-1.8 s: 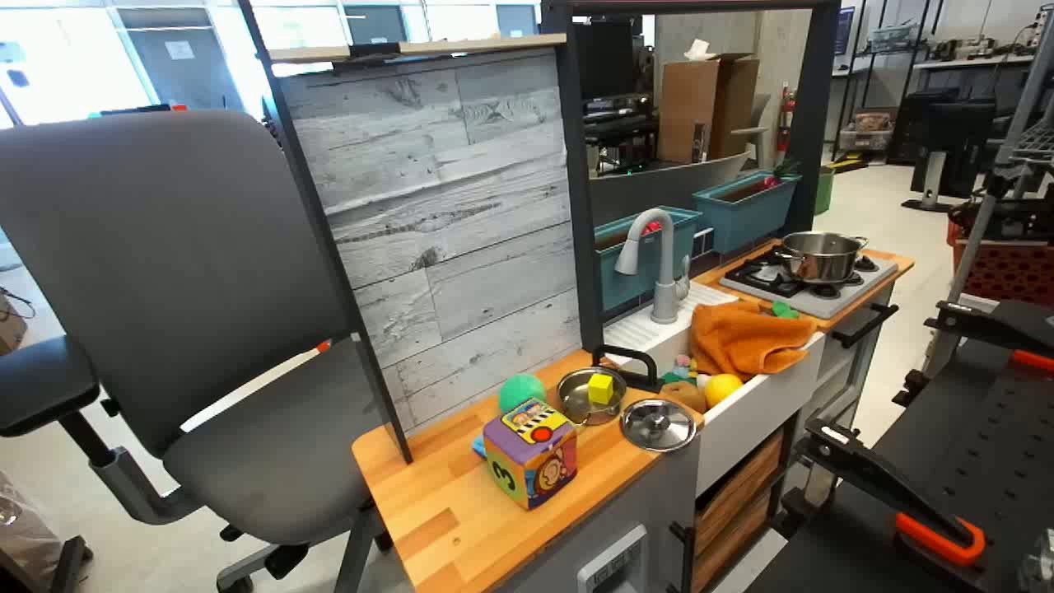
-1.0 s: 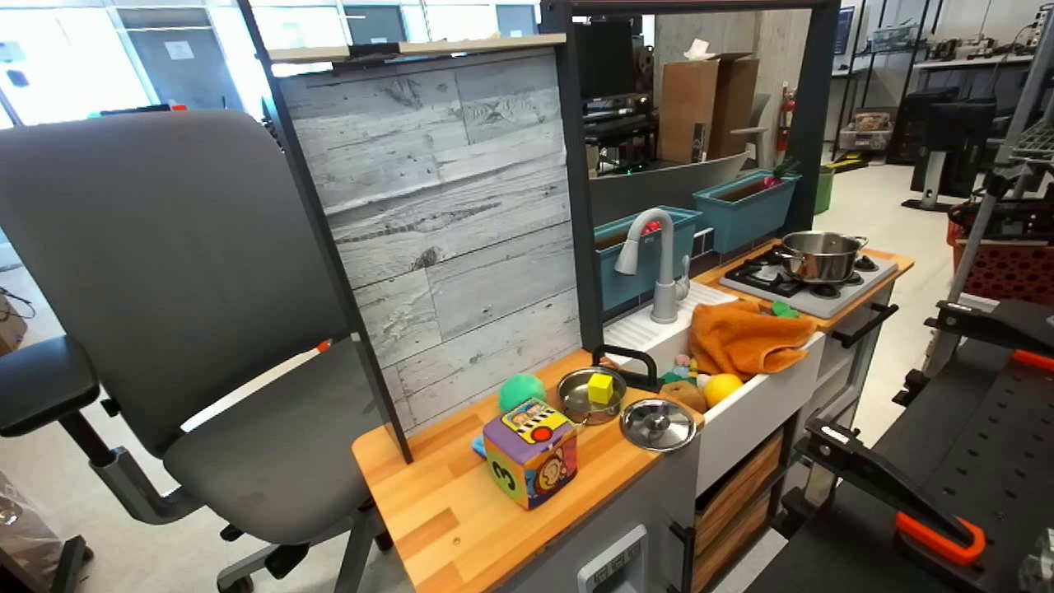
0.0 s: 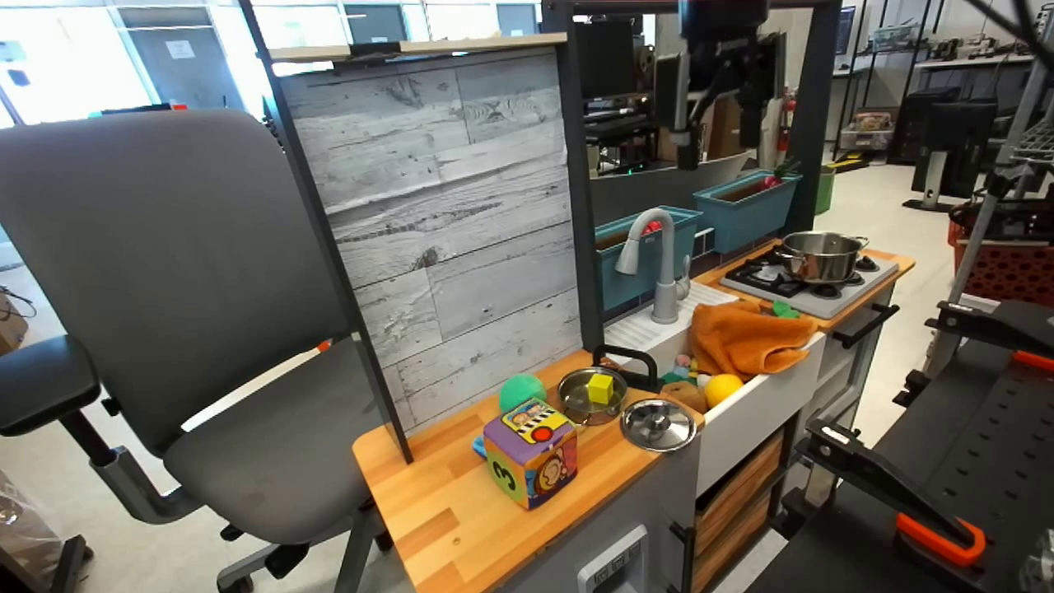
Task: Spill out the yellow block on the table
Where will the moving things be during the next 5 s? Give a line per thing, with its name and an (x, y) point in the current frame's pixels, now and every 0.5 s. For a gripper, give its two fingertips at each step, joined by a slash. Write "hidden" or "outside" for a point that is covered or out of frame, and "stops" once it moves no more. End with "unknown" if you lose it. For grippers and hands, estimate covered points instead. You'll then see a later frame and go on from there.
gripper: (749, 146)/(693, 167) (658, 241)/(605, 264) (634, 297)/(580, 321) (622, 311)/(567, 329) (601, 320)/(543, 335) (607, 334)/(552, 352) (619, 344)/(565, 365) (614, 359)/(560, 376) (618, 371)/(565, 389) (612, 377)/(574, 389) (596, 380)/(586, 383)

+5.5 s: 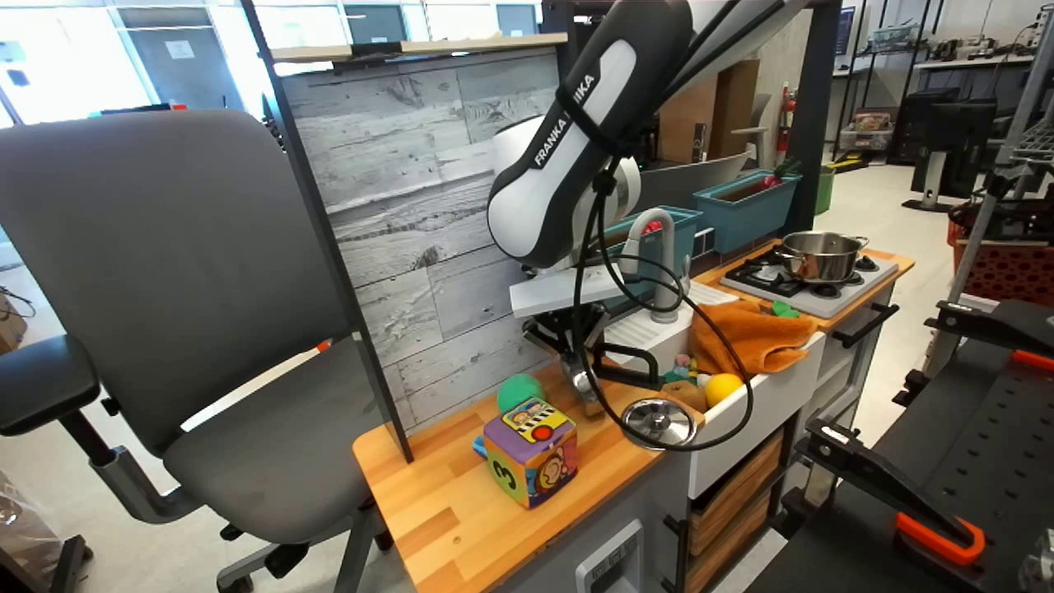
small steel pan: (581, 379) (581, 375) (571, 337) (562, 322) (566, 295) (574, 264) (603, 282) (637, 320) (632, 340) (624, 359) (602, 375)
gripper: (579, 366)/(576, 366) (572, 357)/(569, 357) (558, 317)/(555, 317) (548, 296)/(546, 297) (527, 280)/(525, 279) (554, 252)/(552, 252) (595, 266)/(593, 266) (643, 304)/(641, 305) (681, 319)/(679, 321) (628, 334)/(626, 335) (622, 339)/(613, 344)

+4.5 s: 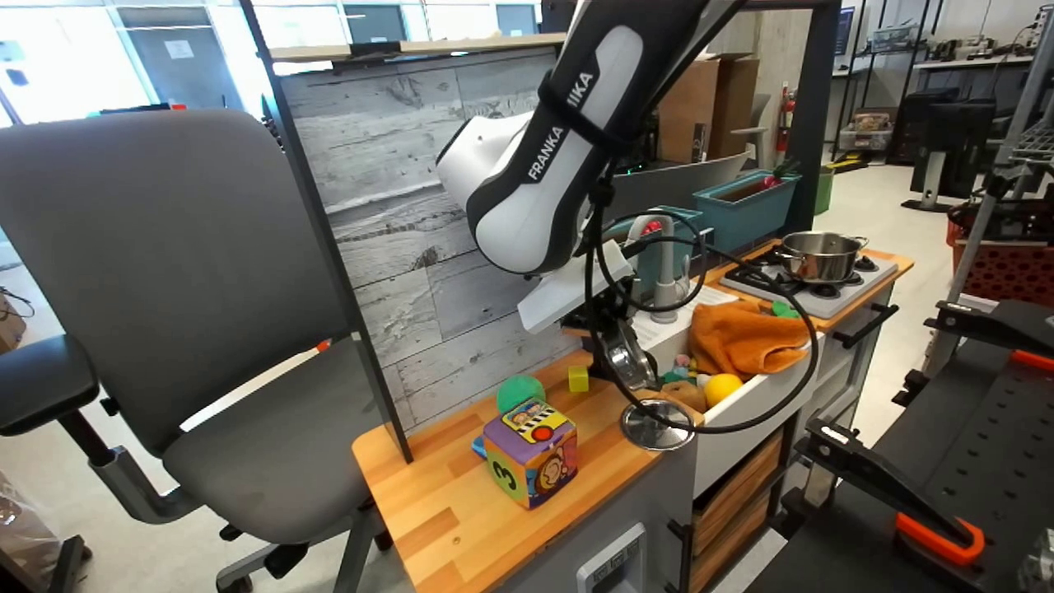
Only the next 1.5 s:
small steel pan: (626, 357) (603, 374) (592, 385) (598, 389)
black plastic frame: (626, 367) (636, 353) (650, 353) (669, 374)
gripper: (632, 333)/(630, 335) (620, 339)/(613, 343) (626, 333)/(592, 352) (620, 325)/(571, 349)

